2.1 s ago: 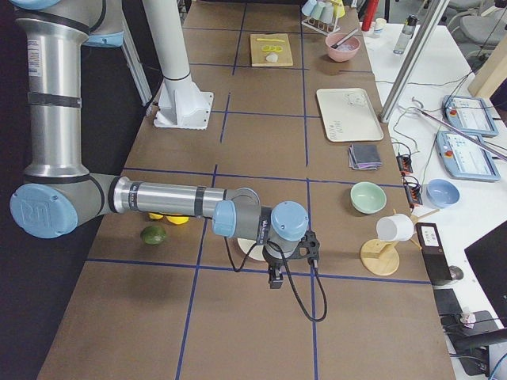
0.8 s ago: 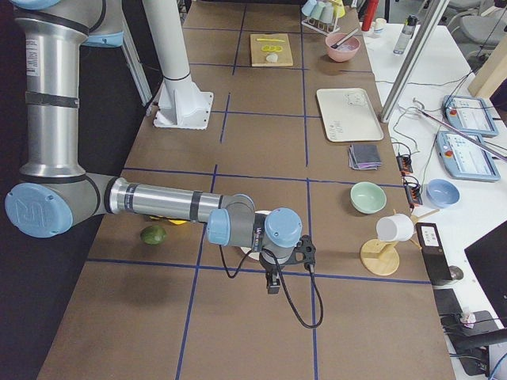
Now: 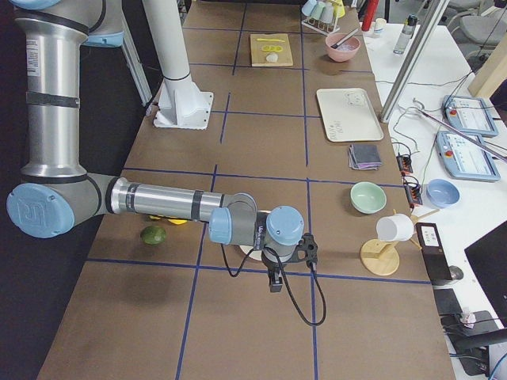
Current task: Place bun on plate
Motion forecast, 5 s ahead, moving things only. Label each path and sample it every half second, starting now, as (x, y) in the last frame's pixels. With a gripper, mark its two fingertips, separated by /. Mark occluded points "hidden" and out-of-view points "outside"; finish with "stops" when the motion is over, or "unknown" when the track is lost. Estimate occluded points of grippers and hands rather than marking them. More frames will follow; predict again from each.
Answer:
round cream plate: (264, 236) (264, 236) (264, 236) (264, 236) (264, 236) (264, 236) (270, 220) (275, 204) (277, 178) (276, 143) (274, 108)
robot's right gripper: (269, 255)/(272, 284) (273, 251)/(275, 278) (277, 249)/(277, 274) (269, 247)/(269, 271) (266, 246)/(264, 270) (265, 249)/(264, 267) (268, 251)/(268, 253) (277, 225)/(277, 227) (282, 165)/(282, 166) (276, 133)/(276, 134) (267, 120)/(267, 121)

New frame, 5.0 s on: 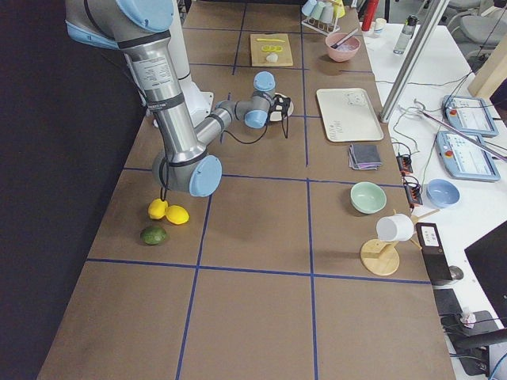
small white bun: (272, 58) (272, 58) (272, 58) (272, 58) (272, 58) (272, 58) (272, 58) (272, 58) (272, 58) (273, 58) (269, 71)
robot's left gripper: outside/(273, 1) outside/(272, 1) outside/(272, 2) (275, 6)/(272, 10) (273, 28)/(268, 33) (274, 46)/(269, 52) (274, 53)/(269, 60) (274, 54)/(269, 62) (273, 57)/(270, 62) (271, 60)/(270, 62) (273, 70)/(272, 72)
robot's right gripper: (267, 120)/(267, 121) (264, 120)/(264, 121) (267, 115)/(264, 123) (278, 119)/(272, 136) (274, 153)/(271, 172) (267, 186)/(268, 208) (266, 194)/(267, 217) stops

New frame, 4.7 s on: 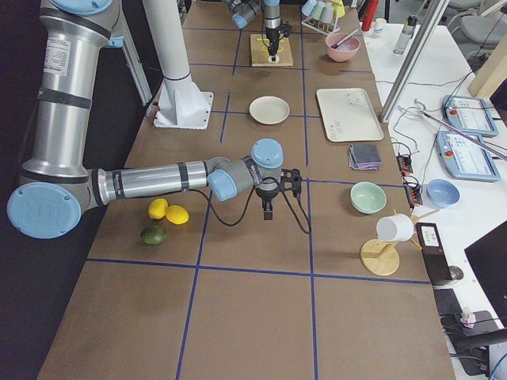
small white bun: (273, 59) (266, 80) (264, 94) (265, 103) (266, 111) stops
robot's left gripper: (273, 61)/(271, 63) (267, 80)/(267, 82) (266, 103)/(266, 105) (267, 110)/(267, 113) (266, 110)/(266, 114) (266, 107)/(266, 115) (267, 79)/(266, 89) (274, 43)/(269, 52) (280, 14)/(274, 22) outside/(280, 3) outside/(278, 2)
robot's right gripper: (267, 193)/(268, 216) (266, 194)/(267, 217) (266, 195)/(266, 218) (266, 195)/(266, 218) (266, 195)/(267, 218) (266, 195)/(267, 217) (267, 196)/(268, 219) (267, 213)/(270, 237) (263, 227)/(268, 253) (262, 233)/(266, 259) (263, 237)/(268, 264)

